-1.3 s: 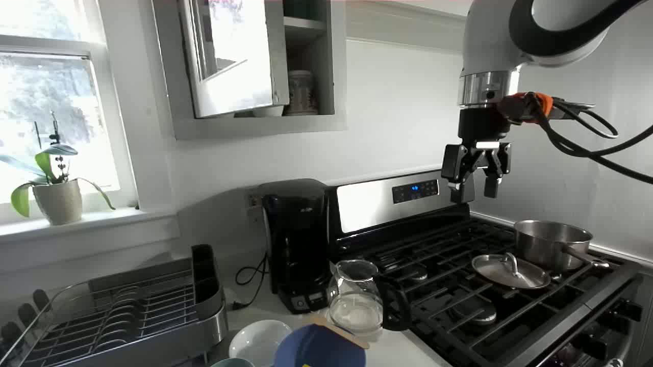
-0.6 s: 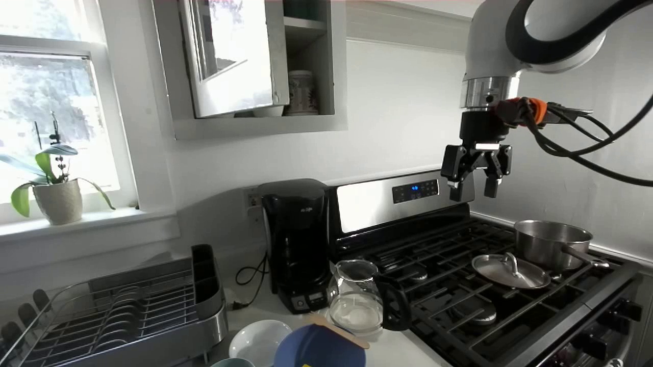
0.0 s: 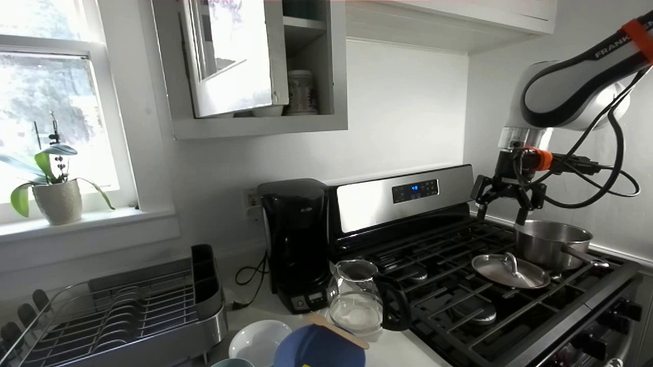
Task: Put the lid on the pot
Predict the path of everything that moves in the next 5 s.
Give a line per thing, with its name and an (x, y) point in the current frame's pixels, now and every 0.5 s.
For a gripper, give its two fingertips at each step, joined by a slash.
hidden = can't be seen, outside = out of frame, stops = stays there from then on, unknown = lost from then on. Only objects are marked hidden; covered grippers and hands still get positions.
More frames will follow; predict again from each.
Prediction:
steel pot lid: (510, 271) (510, 271) (510, 271) (510, 271) (510, 271) (509, 271) (506, 271) (505, 259) (522, 225) (549, 204) (550, 210)
gripper: (518, 223)/(481, 219) (520, 223)/(486, 216) (524, 236)/(490, 230) (524, 238)/(490, 233) (523, 247)/(490, 244) (522, 255)/(496, 252) (509, 260)/(501, 260) (506, 251)/(501, 250) (526, 216)/(521, 215) (556, 195)/(550, 193) (559, 195)/(553, 194)

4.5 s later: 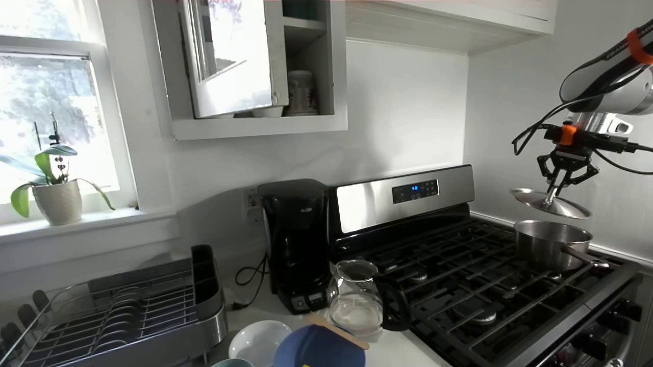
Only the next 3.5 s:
steel pot lid: (551, 203) (550, 211) (550, 219) (552, 228) stops
gripper: (557, 194)/(551, 193) (558, 196)/(553, 194) (553, 212)/(548, 211) (557, 220)/(552, 218) (561, 222)/(551, 218) (563, 216)/(536, 208) (562, 210)/(524, 204) (576, 209)/(533, 210)

